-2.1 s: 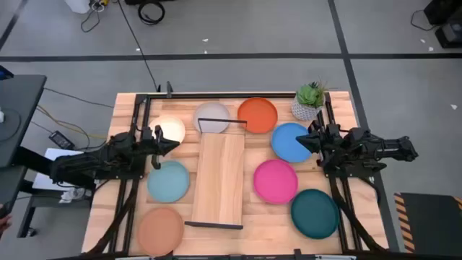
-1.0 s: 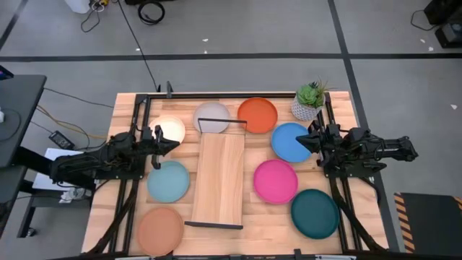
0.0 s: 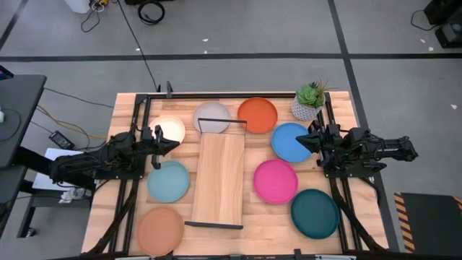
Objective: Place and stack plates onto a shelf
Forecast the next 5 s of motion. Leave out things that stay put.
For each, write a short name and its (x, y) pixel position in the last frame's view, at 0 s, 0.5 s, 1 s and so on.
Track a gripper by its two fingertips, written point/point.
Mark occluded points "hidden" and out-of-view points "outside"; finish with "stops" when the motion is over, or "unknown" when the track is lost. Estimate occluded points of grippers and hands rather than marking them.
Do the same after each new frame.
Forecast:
orange plate: (257, 116) (257, 116) (257, 116) (257, 116) (257, 115) (257, 114) (259, 101) (251, 103) (235, 128) (223, 148) (222, 146)
robot's left gripper: (180, 143)/(180, 143) (177, 139)/(177, 139) (167, 127)/(167, 127) (167, 127)/(167, 127) (173, 130)/(173, 130) (174, 135)/(174, 135) (174, 137)/(174, 137) stops
robot's right gripper: (296, 138)/(296, 137) (302, 124)/(302, 124) (284, 133)/(284, 133) (272, 138)/(274, 134) (259, 133)/(261, 126) (260, 132)/(260, 128) (259, 124)/(259, 123) (243, 138)/(243, 137) (238, 174)/(238, 173) (233, 166)/(233, 165) (236, 166)/(234, 161)

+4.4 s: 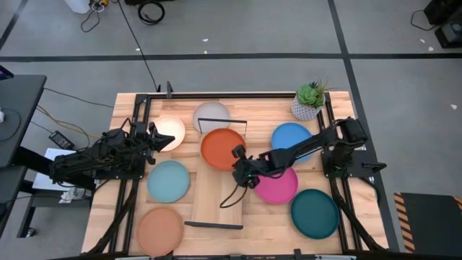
bright blue plate: (292, 142) (292, 142) (292, 142) (292, 141) (291, 138) (280, 143) (253, 144) (222, 139) (221, 142) stops
robot's left gripper: (175, 138)/(175, 138) (175, 138)/(175, 138) (175, 138)/(175, 138) (175, 137)/(175, 137) (175, 137)/(175, 137) (175, 137)/(175, 137) (175, 137)/(175, 137) (175, 136)/(175, 136) (174, 132)/(174, 132) (181, 137)/(181, 137) (183, 144)/(184, 145)
robot's right gripper: (234, 167)/(233, 166) (235, 164)/(233, 159) (261, 161)/(262, 155) (276, 157)/(280, 148) (279, 156)/(281, 151) (279, 157)/(279, 157) (257, 172)/(256, 171) (235, 157)/(235, 157) (235, 155)/(233, 152) (243, 158)/(240, 150) (254, 163)/(254, 155)

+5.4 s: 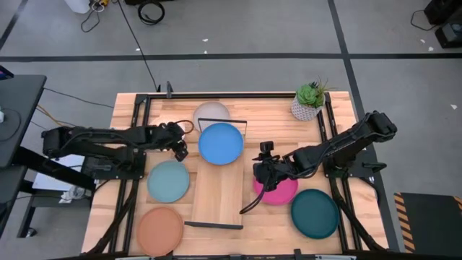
cream plate: (166, 133) (165, 132) (172, 118) (203, 121) (219, 175) (222, 187) stops
robot's left gripper: (182, 139)/(185, 144) (175, 140)/(179, 144) (180, 134)/(180, 134) (201, 143)/(201, 143) (205, 192)/(204, 192) (204, 201)/(203, 201) (207, 208)/(204, 211) (195, 192)/(192, 199) (183, 168)/(182, 173) (182, 161)/(182, 166) (179, 164)/(179, 164)
robot's right gripper: (254, 168)/(253, 160) (257, 171)/(255, 163) (256, 173)/(255, 165) (264, 169)/(264, 161) (274, 160)/(274, 152) (274, 159)/(275, 152) (274, 160)/(275, 152) (274, 160)/(275, 152) (272, 161)/(273, 153) stops

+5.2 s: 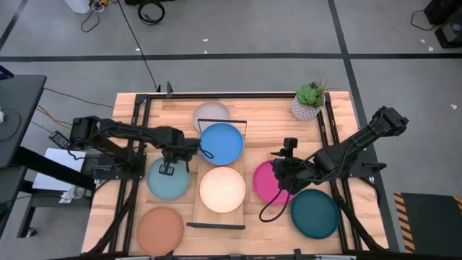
light teal plate: (168, 178) (190, 175) (215, 181) (221, 189) stops
magenta plate: (275, 181) (275, 181) (275, 181) (275, 181) (275, 181) (274, 180) (272, 177) (271, 175) (267, 173) (263, 172) (260, 170)
robot's left gripper: (174, 157)/(174, 157) (195, 154)/(195, 154) (208, 161)/(208, 162) (212, 167)/(213, 169) (218, 171)/(218, 176) (212, 169)/(211, 174) (210, 167)/(210, 173) (212, 168)/(211, 173) (220, 167)/(218, 172) (239, 169)/(232, 174) (244, 169)/(241, 171)
robot's right gripper: (270, 162)/(271, 154) (271, 162)/(272, 154) (272, 161)/(273, 153) (271, 162)/(272, 154) (273, 169)/(273, 162) (273, 167)/(273, 160) (278, 163)/(278, 157) (277, 159)/(277, 159) (274, 148)/(274, 147) (266, 145)/(266, 145) (263, 148)/(263, 147)

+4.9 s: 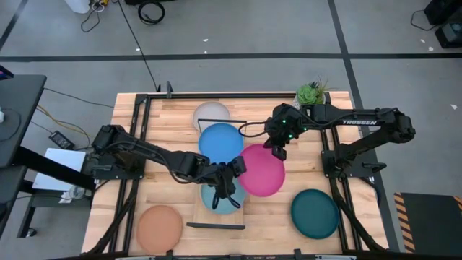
magenta plate: (260, 170) (261, 168) (226, 143) (222, 142) stops
dark teal plate: (315, 214) (315, 214) (315, 214) (315, 214) (315, 214) (315, 214) (310, 211) (287, 200) (277, 190) (267, 179) (250, 162)
robot's left gripper: (244, 168)/(239, 171) (241, 172)/(240, 172) (216, 155)/(216, 157) (218, 149)/(216, 157) (210, 168)/(208, 177) (208, 170)/(206, 177) (209, 171)/(207, 178) (230, 168)/(226, 174) (248, 165)/(241, 171) (251, 174)/(247, 177) (241, 176)/(240, 177)
robot's right gripper: (264, 148)/(264, 147) (258, 143)/(258, 140) (273, 129)/(273, 122) (275, 148)/(275, 141) (289, 178)/(288, 173) (303, 196)/(300, 189) (304, 195)/(304, 194) (284, 174)/(284, 174) (272, 162)/(272, 162) (267, 157)/(267, 157) (266, 137)/(266, 134)

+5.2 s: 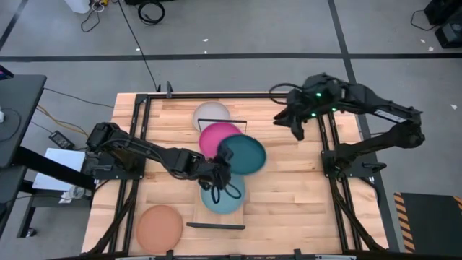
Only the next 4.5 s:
dark teal plate: (242, 154) (225, 139) (222, 140) stops
tan plate: (160, 230) (160, 230) (160, 230) (160, 230) (159, 229) (157, 227) (155, 226) (163, 220) (188, 208) (212, 196)
robot's left gripper: (230, 165)/(229, 167) (219, 146)/(218, 150) (217, 154)/(216, 164) (181, 181)/(182, 189) (169, 198)/(170, 203) (168, 203)/(167, 208) (164, 206)/(164, 206) (165, 188)/(165, 188) (195, 160)/(195, 161) (209, 172)/(210, 174)
robot's right gripper: (273, 124)/(273, 121) (276, 132)/(276, 128) (272, 135)/(272, 130) (264, 150)/(264, 146) stops

